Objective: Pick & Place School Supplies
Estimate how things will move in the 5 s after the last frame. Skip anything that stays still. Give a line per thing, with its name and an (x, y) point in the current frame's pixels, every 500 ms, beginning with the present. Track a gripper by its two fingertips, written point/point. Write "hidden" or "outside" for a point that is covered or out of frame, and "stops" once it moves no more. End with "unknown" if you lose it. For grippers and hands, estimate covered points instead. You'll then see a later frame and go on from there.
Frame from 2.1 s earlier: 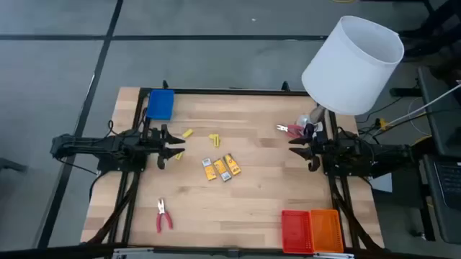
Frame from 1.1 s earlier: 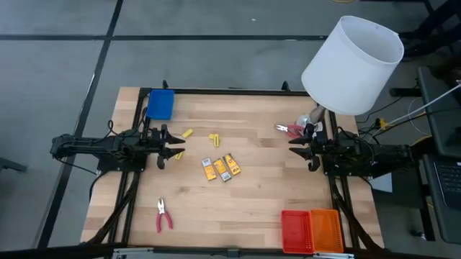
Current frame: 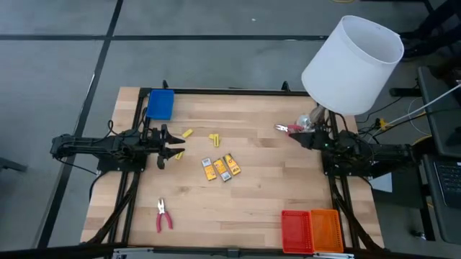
robot's left gripper: (186, 143)/(185, 149) (186, 142)/(185, 148) (167, 125)/(162, 129) (171, 133)/(166, 137) (157, 132)/(149, 136) (158, 126)/(151, 133) (172, 129)/(169, 137) (178, 174)/(177, 180) (194, 174)/(194, 180) (211, 170)/(208, 177) (216, 172)/(212, 178)
robot's right gripper: (290, 136)/(289, 136) (301, 130)/(297, 131) (281, 138)/(279, 137) (244, 152)/(242, 147) (207, 177)/(207, 173) (228, 196)/(229, 191) (253, 216)/(253, 209) (244, 208)/(246, 202) (240, 197)/(243, 191) (239, 198)/(243, 193) (245, 204)/(250, 200)

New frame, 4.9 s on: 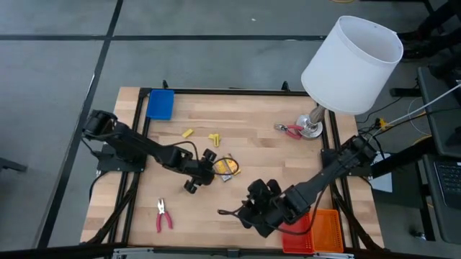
yellow staple box: (222, 170) (222, 170) (222, 170) (222, 170) (223, 170) (222, 170) (221, 171) (219, 174) (219, 177) (220, 180) (222, 183)
robot's left gripper: (215, 172)/(211, 178) (225, 167)/(220, 174) (226, 169)/(219, 177) (230, 169)/(223, 176) (227, 169)/(221, 177) (225, 170)/(219, 178) (223, 171)/(219, 177) (223, 176)/(220, 181) (225, 179)/(221, 184) (223, 182)/(219, 187) (225, 184)/(221, 188)
robot's right gripper: (243, 202)/(247, 197) (255, 215)/(260, 212) (259, 220)/(264, 217) (263, 224)/(267, 221) (262, 224)/(267, 222) (261, 223)/(266, 221) (260, 223)/(265, 220) (256, 220)/(260, 217) (248, 206)/(251, 200) (235, 198)/(236, 191) (228, 194)/(230, 182)

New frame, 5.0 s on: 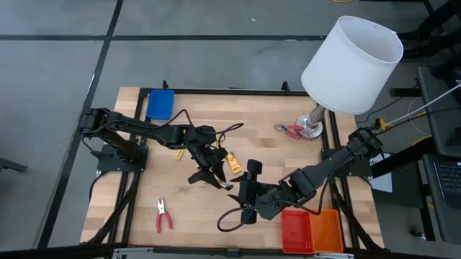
robot's left gripper: (225, 184)/(221, 188) (228, 183)/(223, 187) (228, 183)/(224, 187) (228, 183)/(224, 187) (230, 180)/(225, 185) (219, 139)/(217, 146) (210, 148)/(208, 155) (212, 154)/(210, 161) (214, 163)/(212, 170) stops
robot's right gripper: (228, 194)/(230, 182) (226, 195)/(228, 181) (227, 190)/(229, 176) (228, 188)/(229, 181) (228, 186)/(228, 184) (243, 198)/(243, 197) (286, 227)/(287, 225) (317, 230)/(318, 229) (336, 236)/(336, 235) (336, 245)/(337, 244) (330, 241)/(331, 240)

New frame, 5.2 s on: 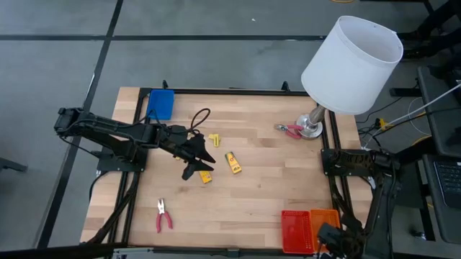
robot's left gripper: (215, 163)/(214, 169) (215, 163)/(214, 169) (215, 160)/(214, 166) (203, 153)/(204, 159) (195, 147)/(195, 154) (190, 147)/(191, 153) stops
robot's right gripper: (329, 240)/(330, 238) (328, 234)/(332, 230) (298, 213)/(305, 206) (249, 178)/(255, 172) (227, 177)/(232, 172) (228, 167)/(235, 162) (227, 165)/(237, 158) (229, 168)/(238, 161) (230, 167)/(238, 162) (232, 167)/(238, 163) (247, 168)/(253, 164)

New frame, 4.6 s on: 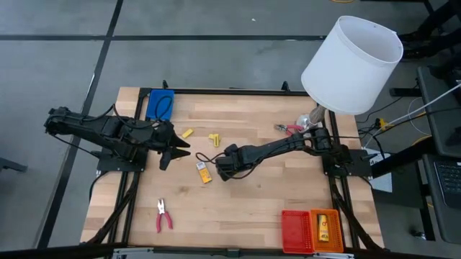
robot's left gripper: (190, 147)/(191, 153) (191, 146)/(191, 153) (192, 145)/(192, 152) (192, 146)/(192, 153) (192, 145)/(192, 152) (193, 144)/(193, 151) (194, 145)/(194, 151) (194, 145)/(194, 152) (177, 149)/(179, 156) (175, 159)/(175, 166) (190, 173)/(184, 181)
robot's right gripper: (233, 167)/(240, 163) (252, 168)/(258, 164) (273, 182)/(280, 177) (303, 214)/(312, 210) (324, 229)/(333, 226) (326, 234)/(335, 230) (328, 234)/(339, 229) (288, 224)/(300, 218) (223, 175)/(231, 171) (217, 184)/(223, 178) (243, 211)/(250, 205)

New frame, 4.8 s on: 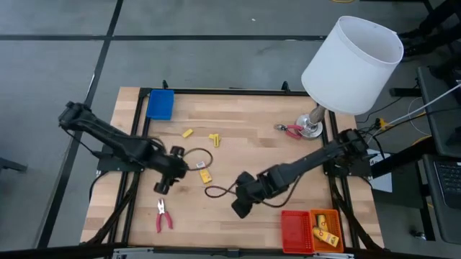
yellow staple box: (204, 172) (204, 172) (204, 172) (204, 172) (204, 172) hidden hidden hidden hidden hidden (221, 178)
robot's left gripper: (183, 172)/(180, 180) (202, 168)/(195, 175) (204, 170)/(197, 176) (207, 170)/(200, 176) (208, 169)/(201, 175) (211, 171)/(204, 176) (210, 174)/(201, 179) (210, 169)/(200, 176) (208, 169)/(200, 176) (206, 170)/(201, 174) (222, 172)/(217, 177)
robot's right gripper: (239, 204)/(246, 197) (250, 222)/(258, 217) (258, 232)/(267, 230) (258, 236)/(267, 234) (259, 237)/(267, 234) (259, 238)/(267, 235) (259, 234)/(268, 231) (260, 235)/(269, 233) (260, 235)/(269, 233) (260, 234)/(269, 232) (248, 217)/(255, 211)

